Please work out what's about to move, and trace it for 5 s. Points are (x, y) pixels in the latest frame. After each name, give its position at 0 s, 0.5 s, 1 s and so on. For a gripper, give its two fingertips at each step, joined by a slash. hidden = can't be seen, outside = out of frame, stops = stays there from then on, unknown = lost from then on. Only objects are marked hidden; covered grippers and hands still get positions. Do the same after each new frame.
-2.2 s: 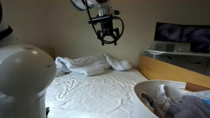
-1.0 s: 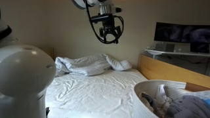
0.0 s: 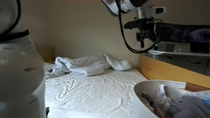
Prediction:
grey garment: (190, 109) (190, 109) (190, 109) (190, 109) (190, 109) (190, 110) (189, 111) (186, 109) (180, 103) (161, 84) (137, 56)
gripper: (155, 50)/(143, 48) (182, 59)/(166, 58) outside/(188, 70) outside/(202, 85) (208, 103)/(186, 97) (208, 117)/(185, 109) outside/(187, 114) (194, 117)/(189, 115) (182, 92)/(179, 92) (154, 50)/(153, 50) (127, 26)/(126, 26)

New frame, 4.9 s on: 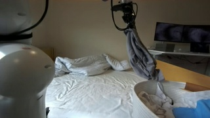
grey garment: (143, 58) (103, 41) (100, 60) (99, 73) (97, 82) (96, 92) (95, 93) stops
gripper: (131, 29)/(130, 29) (106, 19)/(105, 19) (99, 36)/(98, 36) (99, 37)/(98, 37) (105, 29)/(101, 28) (131, 17)/(123, 17) (179, 6)/(164, 13) outside outside outside outside

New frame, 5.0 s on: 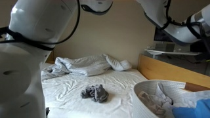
white garment: (194, 101) (194, 101) (195, 105) (196, 105) (195, 102) (195, 102) (195, 103) (195, 104) (195, 105) (196, 106) (195, 104)

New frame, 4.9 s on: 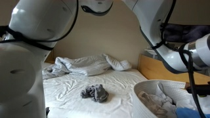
blue garment: (193, 113) (193, 112) (193, 113) (193, 113) (193, 113) (192, 113) (191, 113) (190, 113) (189, 112) (189, 101) (180, 63)
white garment: (195, 105) (195, 101) (195, 101) (195, 102) (195, 102) (195, 102) (194, 102) (194, 102) (193, 103) hidden (182, 80)
gripper: outside outside outside outside outside outside outside outside outside outside/(208, 102) (189, 52)/(185, 52)

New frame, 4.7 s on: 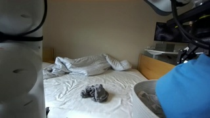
blue garment: (187, 88) (174, 42) (161, 20) (158, 38) (141, 45) (109, 31) (89, 36) (79, 69) (77, 80) (76, 90) (75, 95)
white garment: hidden (181, 79) (170, 52) (172, 70) (160, 75) (123, 57) (96, 57) (90, 85) (91, 89) (91, 94) (91, 96)
gripper: (204, 77)/(199, 77) (179, 32)/(177, 32) (168, 11)/(166, 12) (175, 22)/(173, 22) (146, 43)/(144, 43) (114, 26)/(113, 26) (93, 13)/(92, 13) (93, 13)/(88, 13) (108, 12)/(100, 12) (142, 9)/(130, 11) (193, 17)/(170, 22)

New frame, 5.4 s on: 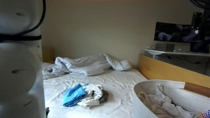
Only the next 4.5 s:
gripper: outside/(203, 41) outside/(205, 43) outside/(197, 53) outside outside outside outside outside/(203, 113) outside outside

